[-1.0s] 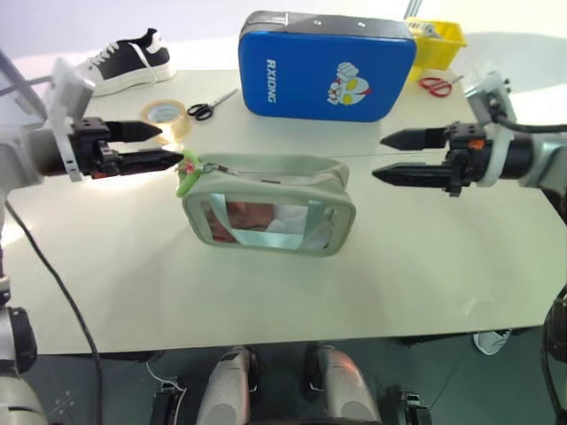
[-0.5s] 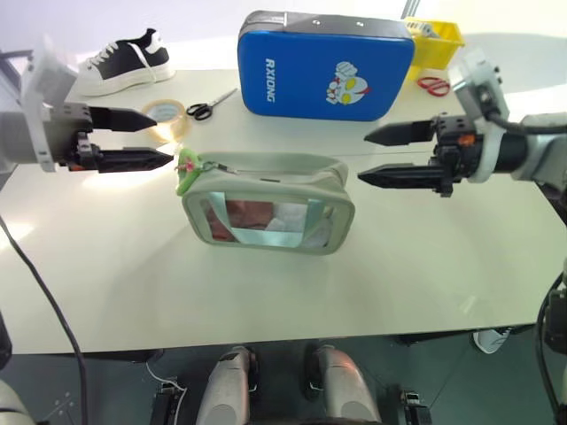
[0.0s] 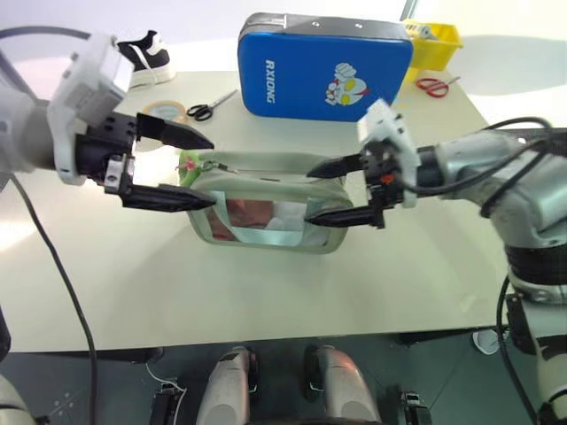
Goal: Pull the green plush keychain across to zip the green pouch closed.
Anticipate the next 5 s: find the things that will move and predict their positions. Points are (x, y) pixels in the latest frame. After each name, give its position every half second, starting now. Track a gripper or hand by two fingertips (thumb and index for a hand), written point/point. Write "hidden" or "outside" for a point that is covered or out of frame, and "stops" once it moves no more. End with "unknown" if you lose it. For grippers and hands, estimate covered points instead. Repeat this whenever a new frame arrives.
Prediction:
green pouch with clear window: (268, 203) (267, 198) (265, 177) (263, 171) (263, 171) (264, 172) (266, 174) (264, 174) (262, 174) (266, 173) (272, 173)
green plush keychain: (188, 172) (190, 162) (194, 137) (194, 136) (194, 135) (196, 137) (198, 138) (217, 140) (239, 143) (247, 135) (252, 133)
left gripper: (214, 146)/(217, 202) (195, 134)/(204, 183) (166, 111)/(181, 158) (155, 112)/(172, 158) (138, 117)/(158, 157) (156, 119)/(178, 147) (175, 120)/(198, 137) (207, 126)/(220, 139) (237, 128)/(244, 139) (211, 110)/(227, 133) (206, 151)/(213, 157)
right gripper: (306, 174)/(304, 220) (299, 171)/(294, 188) (295, 152)/(288, 163) (291, 158)/(285, 167) (323, 142)/(320, 175) (320, 159)/(316, 178) (316, 176)/(312, 182) (313, 177)/(309, 182) stops
human hand: outside (517, 143)/(509, 149) (532, 151)/(524, 155) (564, 170)/(560, 174) outside outside (551, 165)/(543, 171) (548, 163)/(542, 169) (541, 160)/(535, 166) (549, 164)/(542, 170) (555, 164)/(548, 169)

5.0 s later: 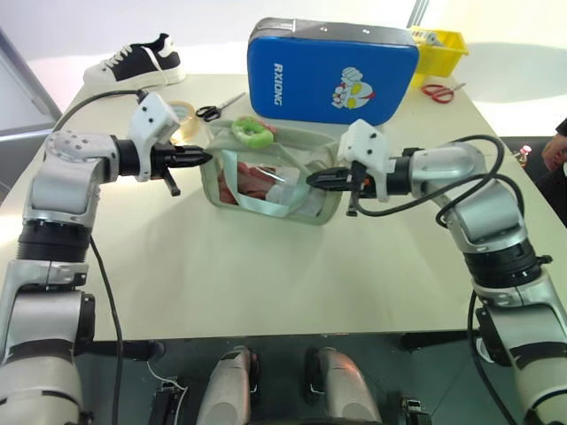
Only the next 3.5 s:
green plush keychain: (252, 133) (255, 130) (252, 129) (251, 129) (262, 119) (365, 139) (369, 173) (354, 201)
right gripper: (310, 175)/(306, 181) (312, 173)/(307, 178) (307, 158)/(304, 174) (256, 127)/(251, 160) (258, 113)/(253, 131) (356, 135)/(356, 145) (364, 167)/(361, 178) (361, 163)/(353, 182)
human hand: (555, 164)/(548, 169) (555, 167)/(549, 173) (563, 174)/(559, 179) (553, 165)/(547, 170) (554, 164)/(547, 169) (560, 165)/(554, 171) (556, 166)/(550, 171) (549, 165)/(543, 171)

